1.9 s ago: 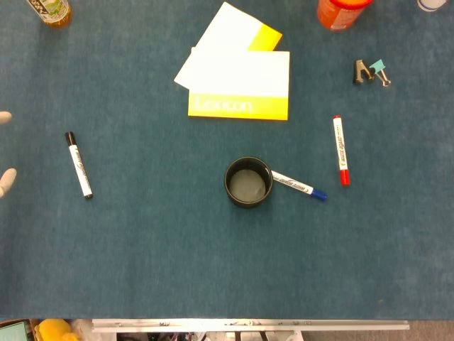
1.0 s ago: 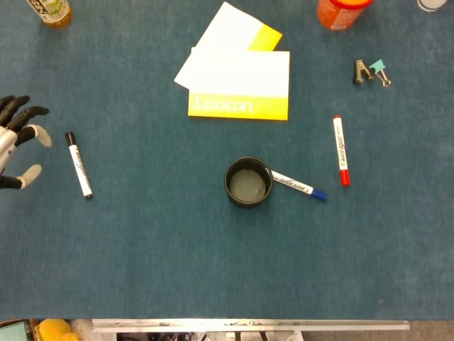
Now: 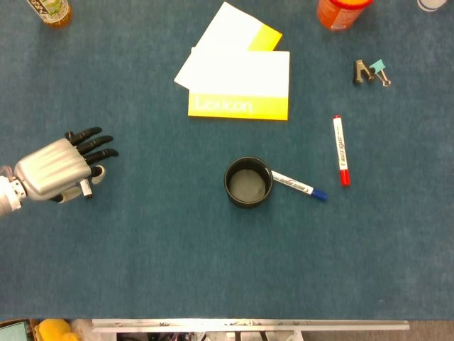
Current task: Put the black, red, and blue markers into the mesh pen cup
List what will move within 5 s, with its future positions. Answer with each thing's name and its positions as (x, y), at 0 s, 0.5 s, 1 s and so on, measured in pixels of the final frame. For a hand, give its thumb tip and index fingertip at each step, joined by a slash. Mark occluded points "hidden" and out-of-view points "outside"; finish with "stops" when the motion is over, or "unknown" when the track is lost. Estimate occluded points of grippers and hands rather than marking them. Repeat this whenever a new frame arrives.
black-capped marker: (79, 165) (79, 165) (79, 165) (79, 165) (76, 167) (79, 170) (92, 170) (135, 178) (187, 190) (227, 183) (262, 187)
left robot hand: (80, 190)/(94, 181) (77, 190)/(92, 183) (80, 191)/(93, 184) (81, 193)/(93, 185) (83, 194)/(92, 187) (89, 198)/(97, 190) (100, 192)/(107, 183) (139, 192)/(144, 180) (188, 197)/(194, 184) (228, 187)/(233, 174) (270, 189)/(272, 178)

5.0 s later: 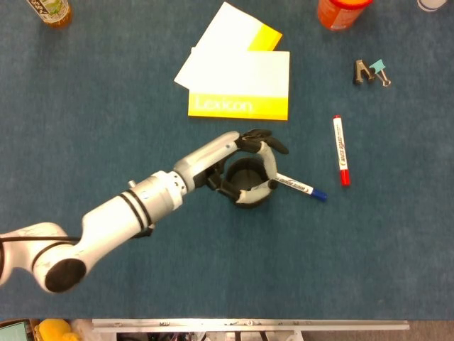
black-capped marker: (262, 187) (257, 189) (254, 193) stops
red-capped marker: (341, 151) (341, 151) (341, 151) (341, 151) (341, 151) (341, 151) (341, 151) (353, 151) (322, 148) (281, 156) (268, 175)
left robot hand: (270, 189)/(272, 178) (254, 188)/(271, 152) (206, 183)/(231, 137) (162, 187)/(189, 142) (149, 190)/(175, 145) (142, 190)/(166, 145) (138, 190)/(162, 145) (136, 188)/(160, 143) (133, 191)/(157, 147) stops
right robot hand: outside outside (453, 153)/(451, 112) (426, 170)/(405, 138) (391, 181)/(366, 161) (362, 175)/(340, 167) (347, 171)/(328, 168) (343, 170)/(331, 167) (322, 169)/(319, 159) (287, 176)/(287, 162) (270, 190)/(273, 178)

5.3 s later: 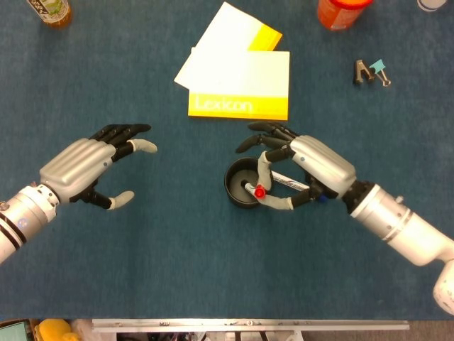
red-capped marker: (260, 186) (239, 191) (249, 190) stops
blue-capped marker: (295, 184) (295, 184) (295, 184) (295, 184) (295, 184) (295, 184) (297, 182) (307, 173) (321, 162) stops
right robot hand: (260, 198)/(265, 188) (249, 196)/(232, 170) (287, 169)/(270, 139) (353, 172)/(341, 161) (344, 188)/(320, 181) (323, 197)/(295, 188) (319, 201)/(291, 186) (332, 189)/(305, 172) (352, 179)/(324, 158) (352, 180)/(322, 162) (343, 180)/(314, 164)

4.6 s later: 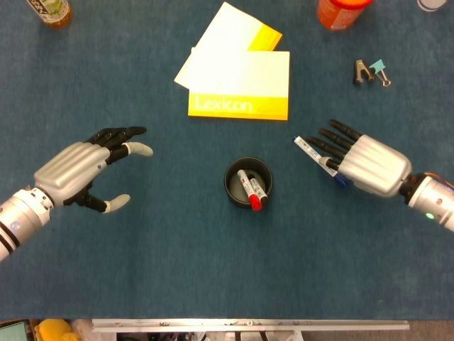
blue-capped marker: (321, 162) (320, 160) (319, 158) (318, 157) (321, 156) (321, 156) (320, 156) (322, 154) (300, 158) (269, 152) (266, 164)
left robot hand: (128, 197)/(151, 153) (124, 194)/(146, 151) (122, 194)/(144, 151) (120, 195)/(142, 151) (120, 195)/(141, 151) (120, 195)/(142, 151) (118, 194)/(139, 149) (116, 192)/(137, 148) (116, 191)/(137, 147) stops
right robot hand: (353, 180)/(321, 163) (342, 180)/(313, 165) (336, 180)/(313, 168) (332, 179)/(313, 170) (334, 178)/(317, 170) (336, 179)/(317, 170) (331, 179)/(313, 171) (328, 177)/(312, 169) (312, 171)/(303, 161) (285, 163)/(278, 150) (281, 173)/(274, 161)

